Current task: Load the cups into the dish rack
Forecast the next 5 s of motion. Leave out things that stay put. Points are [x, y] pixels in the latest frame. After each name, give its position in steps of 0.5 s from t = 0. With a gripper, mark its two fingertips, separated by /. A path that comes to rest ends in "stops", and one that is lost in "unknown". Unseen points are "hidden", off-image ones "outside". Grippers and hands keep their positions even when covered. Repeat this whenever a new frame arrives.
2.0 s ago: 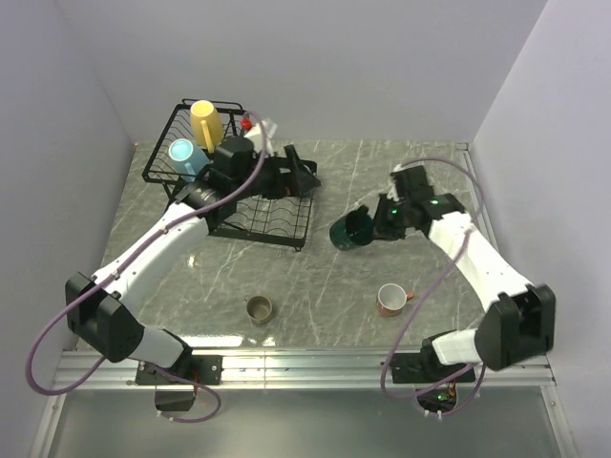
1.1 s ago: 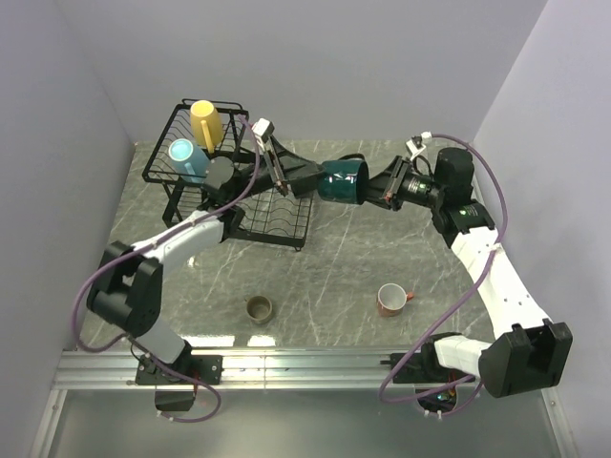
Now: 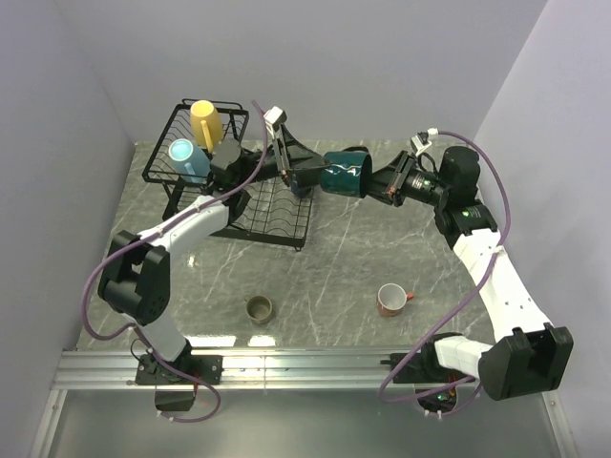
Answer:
dark green mug: [346, 173] [344, 173] [347, 179] [350, 187] [338, 184] [327, 181] [315, 179] [308, 179] [299, 189] [293, 199] [291, 200]
robot's left gripper: [332, 177]/[331, 163] [336, 180]/[330, 166] [337, 186]/[333, 172] [339, 194]/[338, 180] [324, 193]/[328, 178] [311, 185]/[323, 171] [293, 188]/[314, 178] [284, 174]/[311, 171] [272, 185]/[300, 185] [274, 190]/[302, 194] [274, 191]/[302, 195]
robot's right gripper: [354, 183]/[354, 183] [352, 181]/[352, 182] [352, 182]/[354, 187] [352, 186]/[357, 195] [359, 191]/[365, 200] [362, 198]/[370, 206] [363, 204]/[371, 212] [365, 209]/[373, 217] [366, 216]/[374, 223] [370, 225]/[379, 233] [371, 227]/[380, 235]

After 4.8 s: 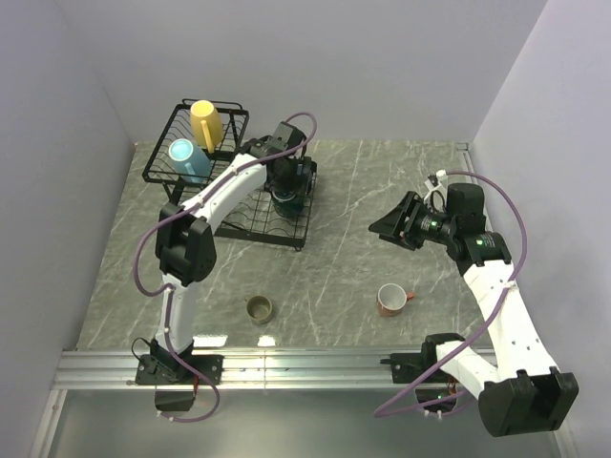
coral mug with white interior: [391, 300] [391, 300] [391, 300] [391, 300] [391, 300] [391, 300] [390, 290] [381, 227] [372, 194] [366, 182] [364, 178]
robot's left gripper: [272, 191]/[300, 195] [280, 190]/[307, 193] [279, 190]/[308, 193] [280, 184]/[310, 185] [268, 163]/[303, 159] [267, 175]/[302, 171] [265, 174]/[300, 169] [282, 168]/[316, 164] [337, 190]/[351, 176] [347, 183]/[345, 163] [349, 184]/[346, 163]
robot's right gripper: [371, 227]/[380, 234] [371, 229]/[380, 237] [371, 230]/[380, 238] [371, 233]/[381, 242] [373, 268]/[387, 272] [372, 294]/[382, 296] [375, 299]/[376, 299] [378, 220]/[379, 220] [374, 188]/[374, 188] [371, 178]/[371, 179] [368, 174]/[368, 175]

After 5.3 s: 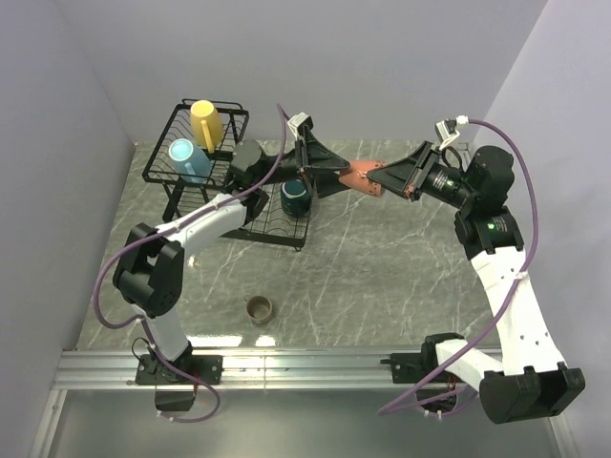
coral mug with white interior: [362, 177] [363, 179] [363, 181] [366, 184] [367, 188] [346, 186] [317, 190] [292, 209] [285, 220] [292, 223] [292, 224]
robot's left gripper: [353, 184]/[350, 165] [356, 186]/[353, 167] [358, 186]/[355, 170] [359, 188]/[357, 173] [359, 191]/[360, 177] [337, 190]/[342, 178] [299, 182]/[314, 176] [276, 205]/[296, 206] [268, 209]/[288, 211] [280, 220]/[299, 222] [282, 225]/[302, 225]
robot's right gripper: [368, 173]/[368, 173] [368, 177]/[368, 177] [367, 179]/[368, 180] [368, 183]/[369, 184] [364, 196]/[370, 200] [369, 208]/[379, 213] [371, 213]/[381, 217] [370, 217]/[381, 222] [371, 223]/[382, 228] stops

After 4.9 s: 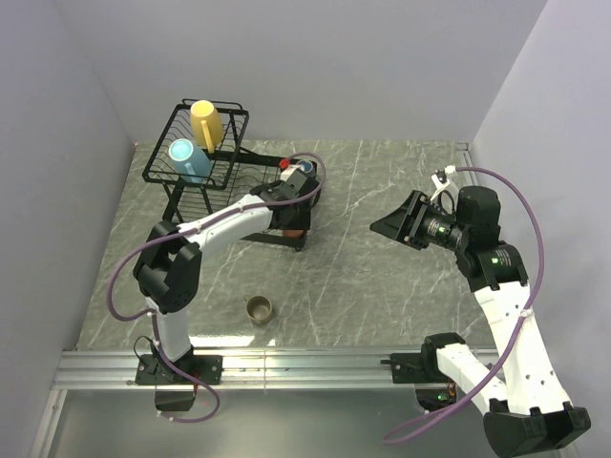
small gray-beige cup: [259, 309] [259, 309] [259, 309] [259, 309] [261, 310] [271, 290] [278, 236] [284, 225] [283, 221] [283, 220] [283, 215]
robot's left gripper: [282, 225]/[302, 225] [279, 230]/[311, 231] [259, 233]/[292, 231] [262, 302]/[287, 303] [267, 320]/[280, 320] [284, 300]/[285, 300] [284, 236]/[284, 236] [288, 227]/[289, 227] [288, 224]/[288, 224] [289, 222]/[289, 222] [288, 217]/[289, 218]
robot's right gripper: [372, 225]/[383, 230] [371, 230]/[381, 235] [367, 235]/[377, 239] [357, 240]/[368, 243] [352, 246]/[363, 248] [345, 243]/[357, 246] [327, 221]/[331, 232] [300, 217]/[307, 238] [291, 213]/[296, 239] [286, 205]/[288, 231] [284, 202]/[286, 226]

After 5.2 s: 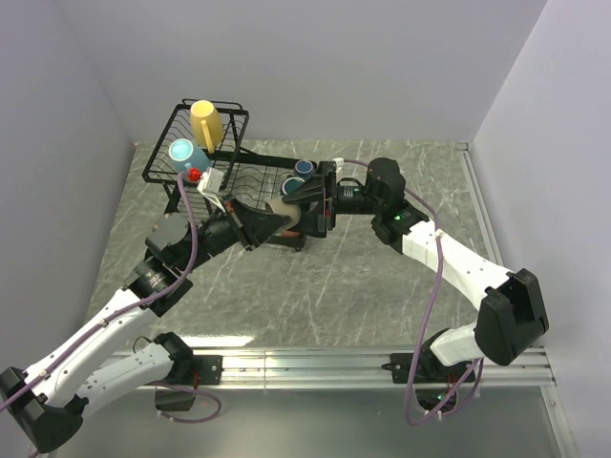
small gray-beige cup: [283, 214] [282, 214] [284, 215] [308, 215] [324, 227] [335, 243] [329, 245] [320, 247] [310, 238] [274, 205] [257, 195]
robot's left gripper: [289, 217]/[289, 217] [289, 216]/[289, 216] [281, 224]/[293, 228] [264, 244]/[282, 249] [276, 216]/[301, 216] [296, 210]/[319, 207] [296, 213]/[312, 217] [295, 210]/[312, 217] [262, 196]/[287, 201] [211, 207]/[241, 203] [201, 229]/[229, 222]
robot's right gripper: [282, 200]/[284, 226] [280, 202]/[282, 225] [279, 208]/[283, 229] [298, 211]/[306, 227] [325, 231]/[336, 235] [333, 248]/[348, 242] [329, 251]/[341, 245] [319, 252]/[329, 247] [311, 247]/[325, 244] [261, 199]/[283, 196] [249, 196]/[270, 195]

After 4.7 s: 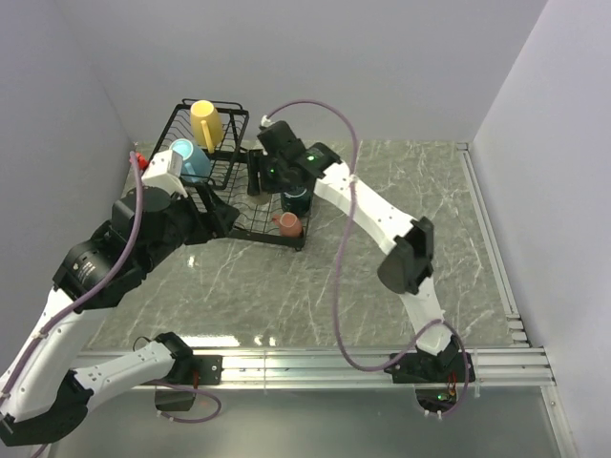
small gray-beige cup: [259, 192] [256, 197] [256, 211] [258, 219] stops
robot's left gripper: [208, 215]/[237, 210] [201, 233]/[228, 226] [202, 237]/[231, 231] [204, 238]/[234, 231] [206, 237]/[236, 231] [208, 236]/[238, 230] [209, 234]/[239, 228] [202, 205]/[237, 200] [193, 159]/[234, 155] [186, 130]/[228, 123] [170, 139]/[213, 129]
robot's right gripper: [251, 192]/[273, 190] [247, 198]/[268, 196] [248, 214]/[269, 211] [248, 220]/[269, 217] [243, 224]/[270, 220] [241, 220]/[270, 215] [241, 212]/[271, 207] [259, 184]/[293, 179] [342, 221]/[372, 212] [367, 253]/[393, 242] [361, 263]/[385, 251]

